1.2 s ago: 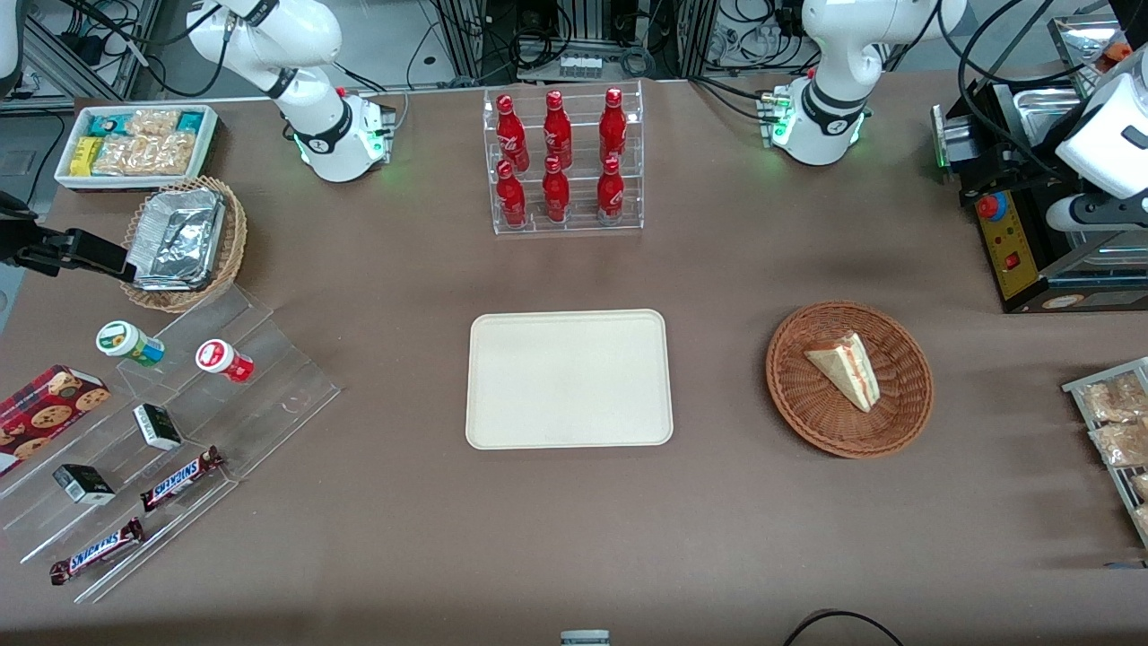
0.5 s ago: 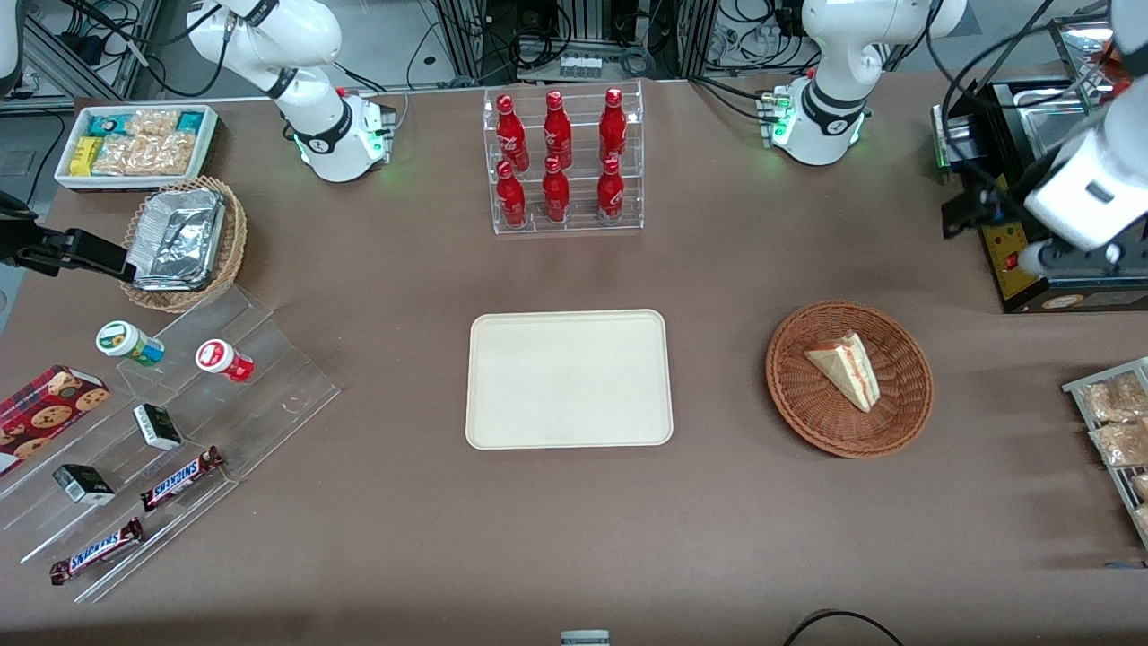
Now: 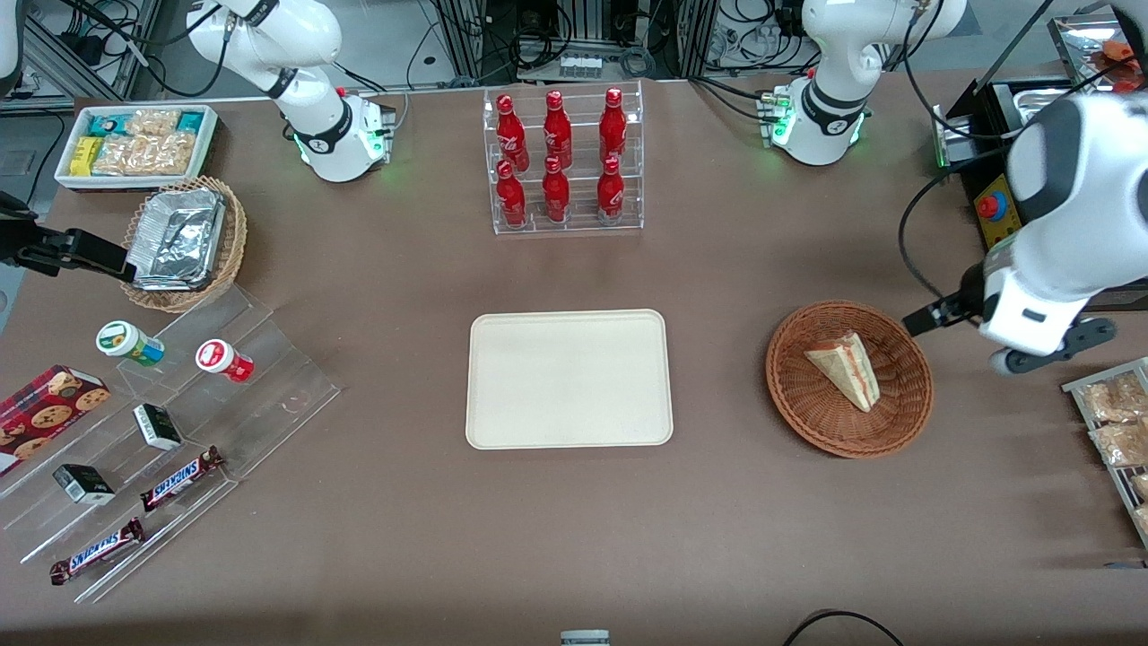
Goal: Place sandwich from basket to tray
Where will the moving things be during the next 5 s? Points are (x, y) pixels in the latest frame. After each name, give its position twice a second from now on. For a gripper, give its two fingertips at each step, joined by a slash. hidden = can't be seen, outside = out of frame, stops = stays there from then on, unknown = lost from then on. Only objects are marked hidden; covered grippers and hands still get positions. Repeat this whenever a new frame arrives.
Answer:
wrapped triangular sandwich: (847, 370) (847, 370) (847, 370) (847, 370) (847, 370) (850, 374) (782, 363) (652, 379) (579, 380) (567, 377) (567, 377)
gripper: (911, 330)/(967, 306) (870, 365)/(903, 332) (843, 357)/(874, 324) (830, 362)/(860, 331) (833, 361)/(849, 344) (845, 356)/(854, 350) (768, 326)/(778, 320) (635, 343)/(646, 339) (572, 353)/(583, 351) (562, 353)/(573, 352) (550, 356)/(586, 353)

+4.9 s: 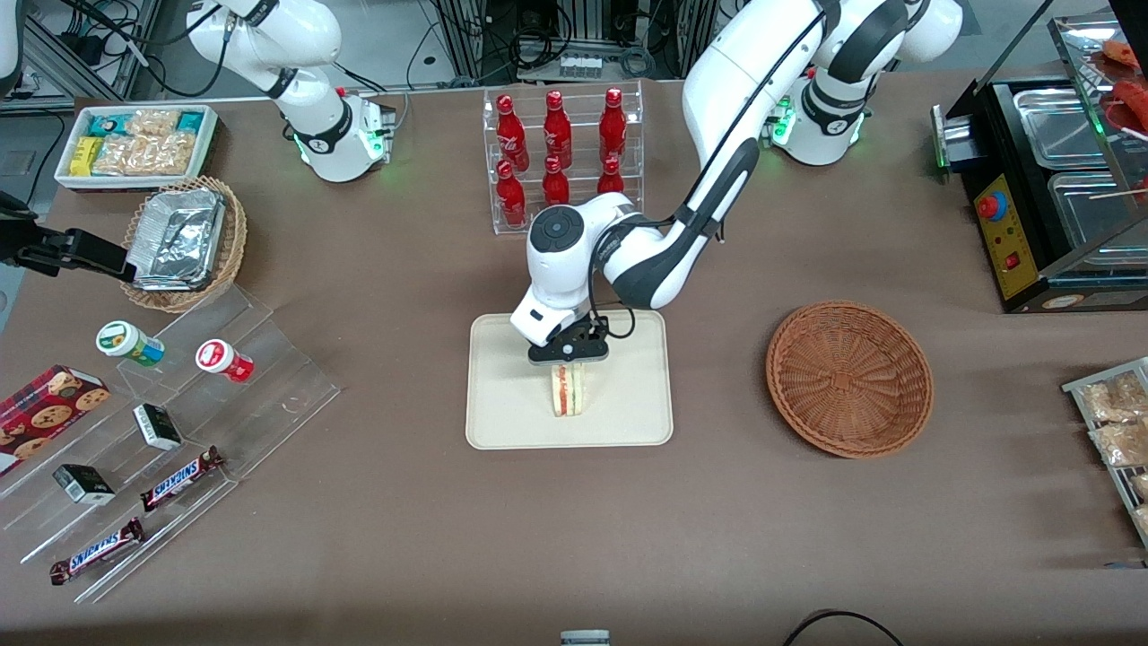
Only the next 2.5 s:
gripper: (556, 355)/(583, 353) (550, 355)/(601, 346) (667, 313)/(729, 292) (819, 261)/(894, 248) (927, 220)/(1006, 218) (992, 218)/(1073, 216)

